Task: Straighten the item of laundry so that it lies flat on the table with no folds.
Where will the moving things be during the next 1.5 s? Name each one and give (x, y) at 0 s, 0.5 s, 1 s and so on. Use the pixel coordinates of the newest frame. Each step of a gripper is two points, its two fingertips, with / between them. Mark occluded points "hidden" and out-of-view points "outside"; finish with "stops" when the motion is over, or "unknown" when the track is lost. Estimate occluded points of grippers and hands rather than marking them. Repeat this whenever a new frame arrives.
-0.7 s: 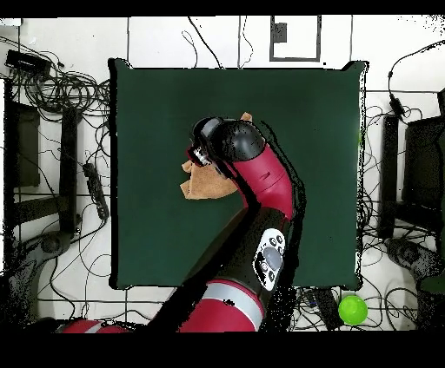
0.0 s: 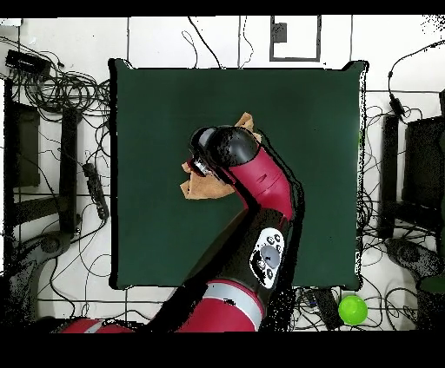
gripper: (211, 157)/(201, 167) (214, 170)/(204, 180) (221, 177)/(211, 187) (226, 180)/(217, 189)

